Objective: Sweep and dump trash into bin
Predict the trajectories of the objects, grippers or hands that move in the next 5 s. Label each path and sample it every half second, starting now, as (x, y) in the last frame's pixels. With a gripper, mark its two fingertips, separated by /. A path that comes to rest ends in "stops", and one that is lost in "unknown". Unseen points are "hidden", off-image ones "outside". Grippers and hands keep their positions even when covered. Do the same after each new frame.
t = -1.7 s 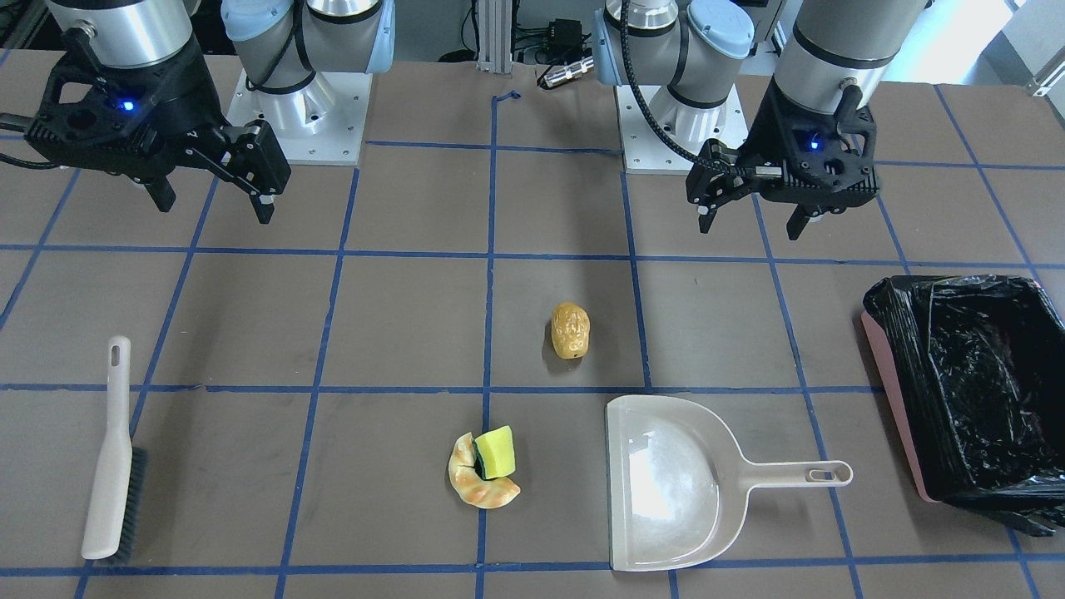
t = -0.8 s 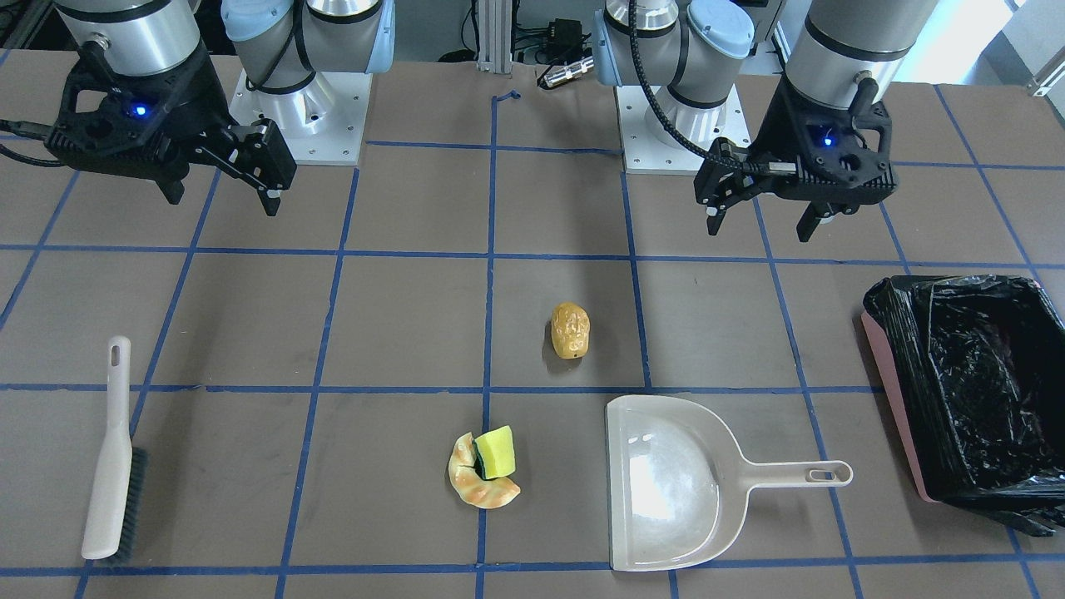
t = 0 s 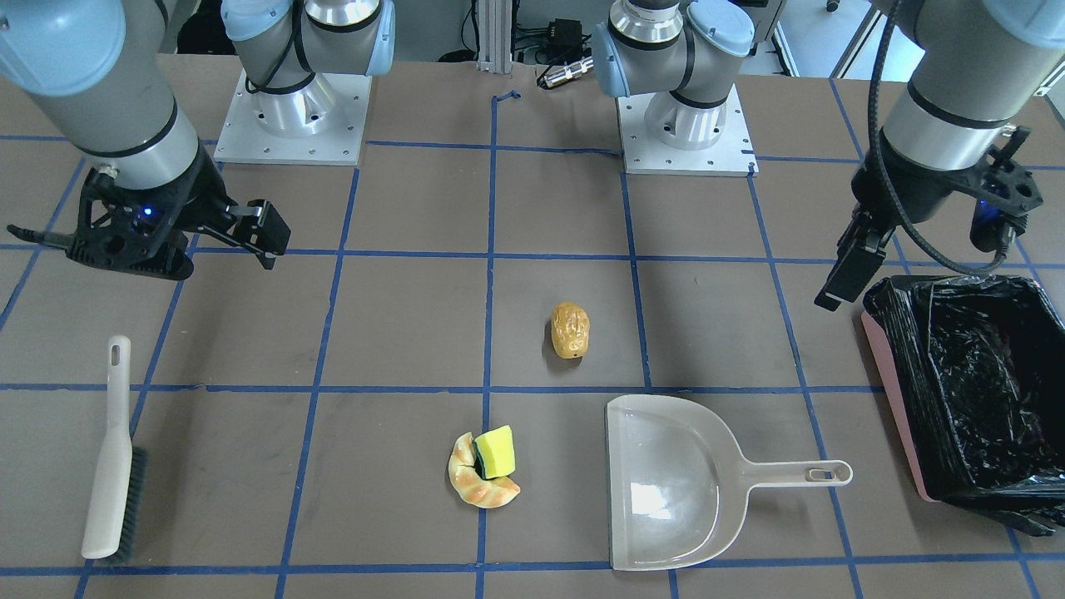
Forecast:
white hand brush: (113, 458) (113, 458) (113, 458) (112, 458) (107, 462) (102, 466) (152, 458) (206, 448) (293, 442) (379, 438) (455, 447)
white dustpan: (696, 481) (696, 481) (696, 481) (696, 481) (696, 481) (696, 481) (694, 487) (692, 491) (668, 497) (646, 503) (646, 503)
curved croissant: (478, 478) (478, 478) (478, 478) (478, 478) (478, 478) (478, 478) (478, 478) (478, 478) (478, 478) (479, 478) (526, 482)
yellow-green sponge: (494, 451) (494, 451) (494, 451) (494, 451) (494, 451) (494, 451) (494, 451) (494, 451) (494, 451) (496, 451) (547, 459)
robot's left gripper: (844, 253)/(821, 305) (806, 287)/(806, 348) (790, 353)/(804, 417) (790, 411)/(810, 478) (799, 439)/(817, 506) (800, 446)/(819, 513) (794, 462)/(804, 499) (794, 477)/(800, 501) (765, 491)/(772, 515) (738, 478)/(744, 502) (737, 481)/(744, 505)
robot's right gripper: (268, 262)/(186, 250) (184, 338)/(102, 334) (131, 382)/(51, 388) (156, 367)/(85, 377) (148, 368)/(95, 375) (125, 375)/(104, 378) (163, 366)/(142, 365) (305, 354)/(287, 349) (392, 346)/(375, 339) (466, 357)/(451, 350) (530, 362)/(513, 359)

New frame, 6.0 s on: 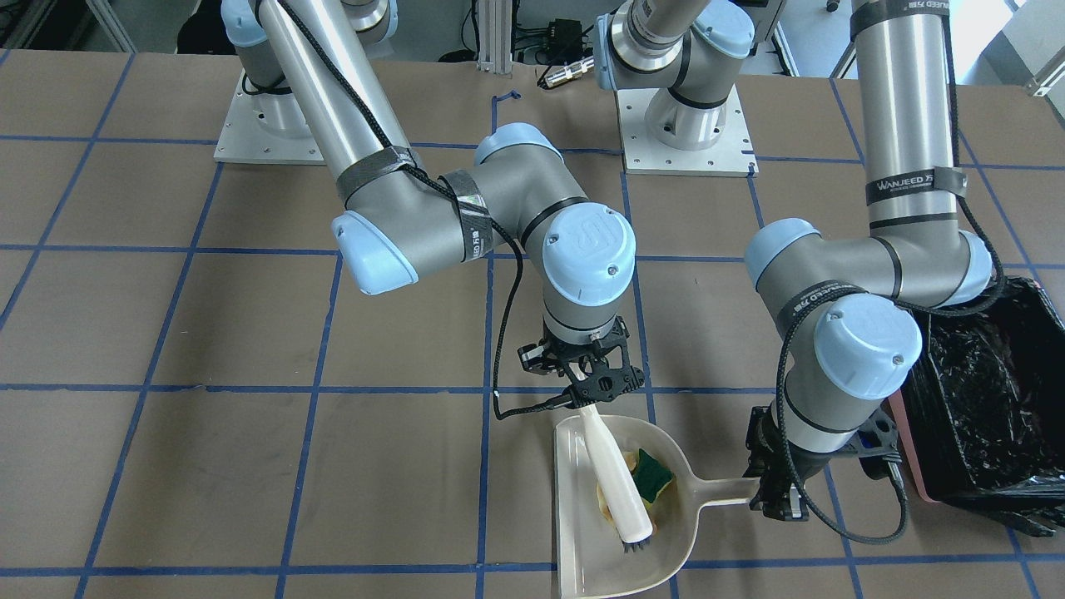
white hand brush: (609, 464) (520, 455) (480, 380) (464, 308) (514, 285) (534, 289) (528, 318) (523, 346) (463, 374) (381, 402) (300, 429)
white dustpan: (646, 503) (653, 494) (674, 452) (689, 407) (676, 373) (668, 356) (666, 357) (664, 358) (664, 353) (663, 346) (663, 339)
yellow-brown potato: hidden (569, 329) (569, 329) (569, 329) (569, 329) (576, 335) (588, 346) (601, 356) (597, 352) (586, 341) (576, 330)
curved croissant: (621, 491) (628, 488) (651, 448) (668, 406) (655, 372) (649, 356) (648, 357) (647, 358) (645, 353) (643, 347) (640, 340)
yellow-green sponge: (651, 476) (655, 471) (678, 433) (696, 393) (682, 360) (675, 345) (673, 345) (671, 346) (670, 341) (670, 334) (669, 327)
robot's left gripper: (748, 483)/(754, 507) (756, 479)/(761, 503) (789, 462)/(792, 485) (793, 407)/(795, 428) (768, 362)/(769, 381) (763, 357)/(764, 375) (763, 358)/(765, 376) (761, 359)/(763, 378) (759, 354)/(760, 374) (758, 351)/(759, 371) (772, 349)/(774, 371)
robot's right gripper: (578, 363)/(561, 368) (515, 350)/(496, 354) (459, 294)/(440, 290) (525, 229)/(512, 219) (579, 198)/(567, 188) (615, 232)/(600, 227) (616, 247)/(600, 247) (576, 264)/(560, 262) (478, 289)/(459, 287) (397, 310)/(377, 308) (336, 329)/(315, 328)

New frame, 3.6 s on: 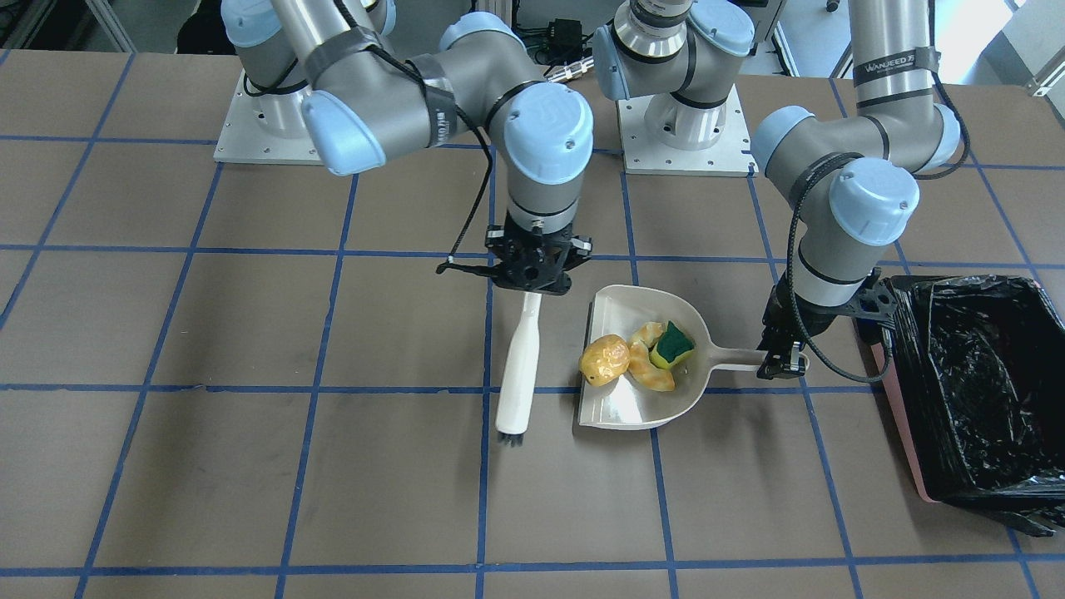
white hand brush: (521, 354) (440, 382) (359, 410) (278, 437) (200, 452) (123, 465) (101, 462) (105, 451) (110, 448) (115, 445) (119, 433)
white dustpan: (664, 358) (663, 351) (663, 344) (662, 337) (658, 340) (654, 345) (668, 360) (691, 379) (802, 390) (911, 398) (977, 377)
yellow-brown potato: (604, 359) (594, 349) (584, 338) (573, 327) (578, 326) (584, 326) (603, 341) (627, 363) (743, 373) (857, 382) (948, 363)
curved croissant: (647, 358) (645, 351) (642, 345) (639, 338) (637, 345) (635, 352) (651, 367) (676, 384) (788, 393) (899, 400) (988, 386)
yellow-green sponge: (671, 346) (670, 339) (670, 332) (669, 325) (661, 327) (653, 329) (665, 340) (686, 354) (788, 360) (890, 366) (979, 353)
robot's left gripper: (760, 358)/(761, 377) (759, 353)/(760, 372) (762, 351)/(763, 371) (774, 349)/(776, 371) (777, 353)/(783, 375) (762, 355)/(772, 378) (753, 357)/(766, 381) (791, 366)/(806, 391) (885, 370)/(906, 393) (988, 356)/(1015, 378) outside
robot's right gripper: (548, 271)/(531, 269) (458, 294)/(439, 292) (379, 315)/(359, 313) (309, 338)/(288, 337) (230, 355)/(208, 354) (148, 378)/(125, 377) (135, 372)/(113, 372) (137, 363)/(117, 362) (140, 362)/(119, 361) (147, 359)/(117, 358) (153, 358)/(100, 357)

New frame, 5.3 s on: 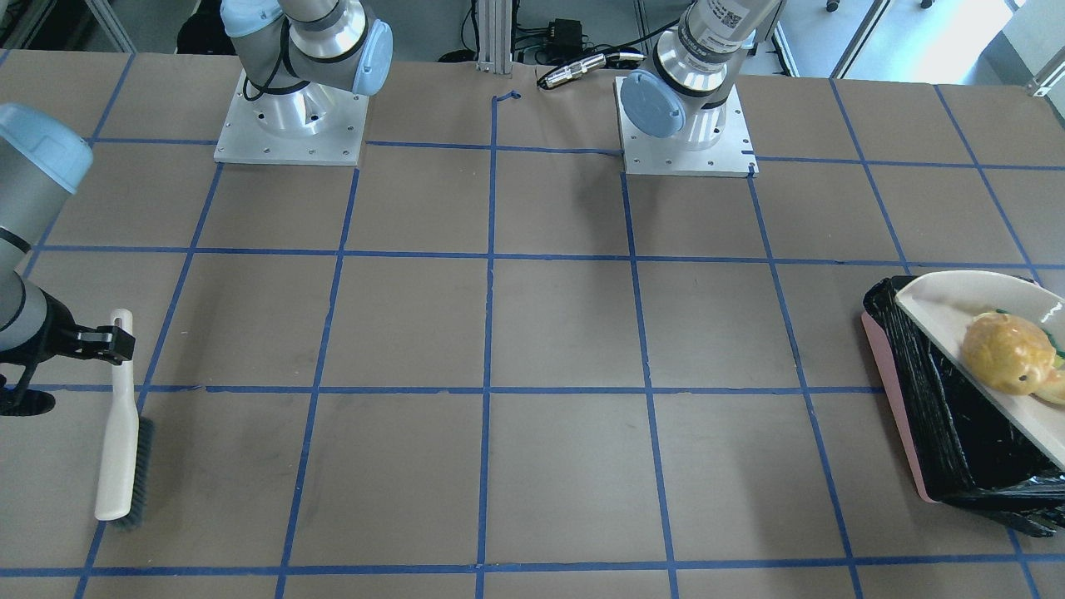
white dustpan: (1018, 363) (1034, 361) (1049, 359) (1063, 358) (1060, 368) (1055, 378) (1049, 389) (1058, 406) (1063, 419) (1063, 427) (1063, 432)
yellow-brown potato: (1007, 351) (1015, 343) (1023, 335) (1031, 327) (1006, 328) (979, 330) (951, 332) (941, 340) stops
curved croissant: (1045, 376) (1051, 368) (1058, 360) (1063, 352) (1054, 354) (1042, 357) (1030, 361) (980, 352) (948, 346) stops
yellow-green sponge: (1035, 344) hidden hidden hidden hidden hidden (1055, 358) hidden hidden (1017, 461) (1004, 467)
robot's right gripper: (117, 356)/(48, 353) (97, 283)/(3, 274) (195, 247)/(103, 226) (235, 240)/(147, 215) (261, 261)/(176, 242) stops

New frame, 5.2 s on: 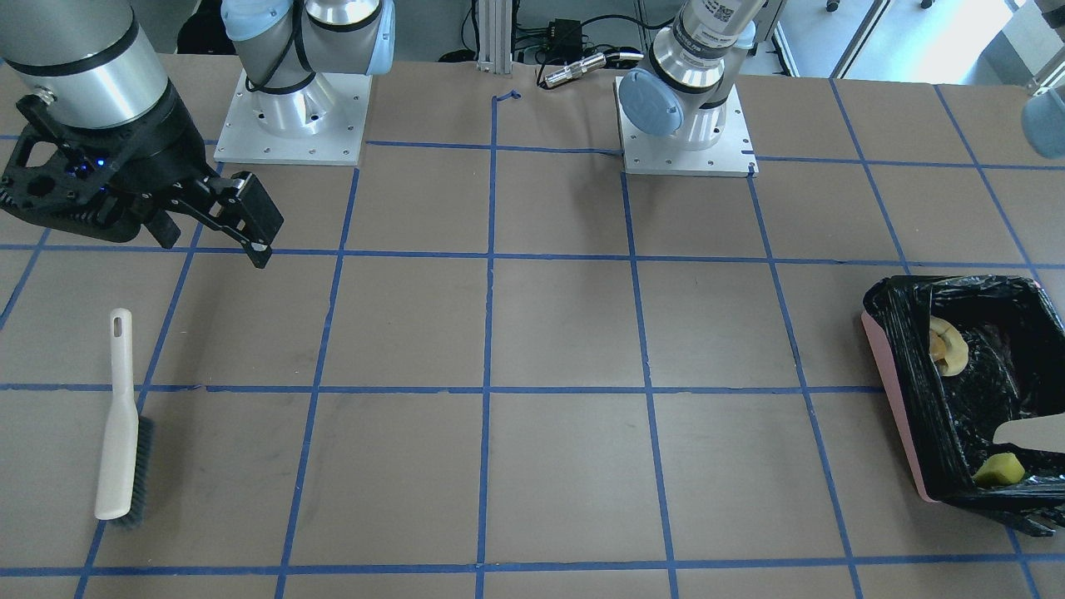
white dustpan: (1063, 433) (1020, 433) (920, 441) (813, 450) (736, 463) (716, 480) (703, 482) (689, 478) stops
robot's left gripper: outside outside (1056, 433)/outside (908, 435)/(915, 459) (839, 450)/(845, 475) (821, 462)/(828, 487) (805, 467)/(812, 491) (787, 468)/(792, 491) (792, 472)/(796, 496) (808, 463)/(815, 501) (842, 441)/(830, 496)

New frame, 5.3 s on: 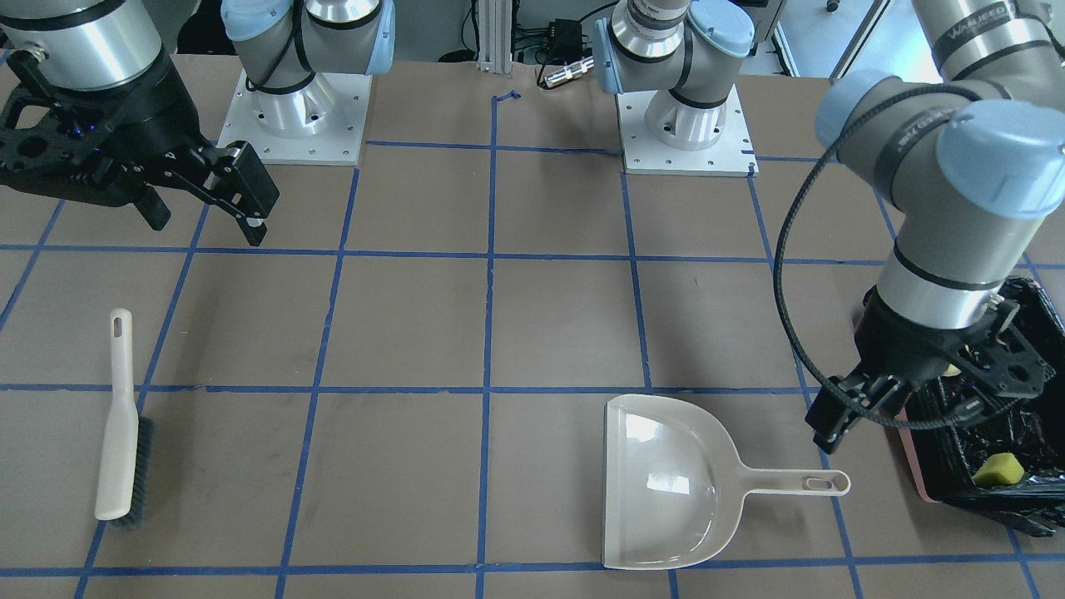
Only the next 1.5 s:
robot's left gripper: (879, 415)/(822, 452) (856, 332)/(776, 342) (806, 286)/(724, 288) (783, 244)/(700, 241)
robot's right gripper: (258, 240)/(169, 225) (251, 226)/(159, 212) (247, 210)/(154, 197) (246, 206)/(152, 193)

